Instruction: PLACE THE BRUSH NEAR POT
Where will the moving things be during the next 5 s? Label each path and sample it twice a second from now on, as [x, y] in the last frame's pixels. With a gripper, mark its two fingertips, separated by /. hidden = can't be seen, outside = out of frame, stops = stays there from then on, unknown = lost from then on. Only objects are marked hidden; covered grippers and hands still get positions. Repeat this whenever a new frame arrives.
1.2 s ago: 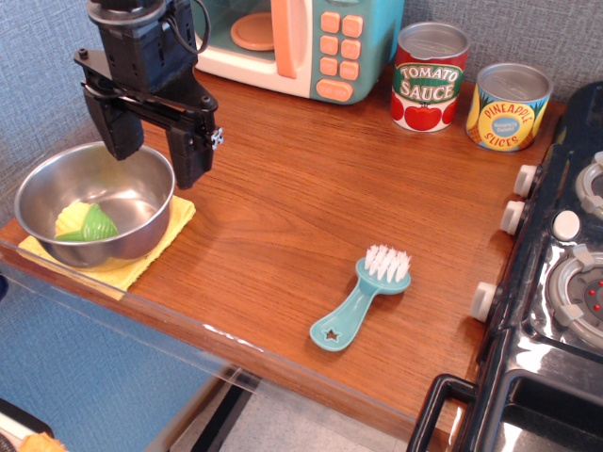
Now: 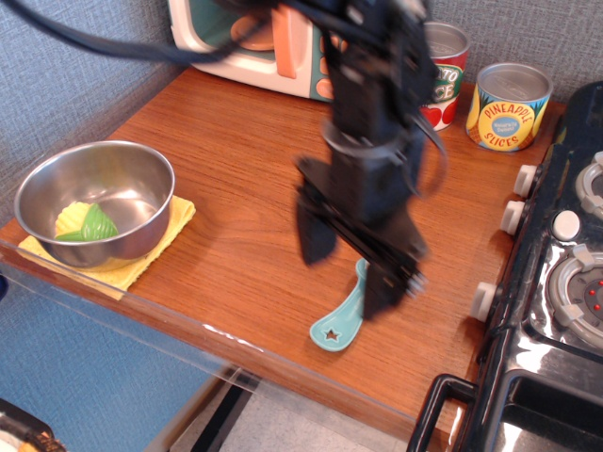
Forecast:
teal brush with white bristles: [363, 297] [363, 297] [363, 297] [360, 283] [348, 218] [335, 152] [269, 127] [190, 111] [145, 105] [154, 114] [162, 123]
black robot gripper: [316, 261]/[377, 315] [331, 307]/[396, 355] [328, 309]/[393, 351] [331, 290]/[387, 326] [323, 227]/[364, 251] [315, 165]/[340, 176] [252, 140]/[275, 148] [176, 124]/[199, 132] [132, 103]/[160, 112] [136, 73]/[175, 86] [140, 43]/[190, 59]

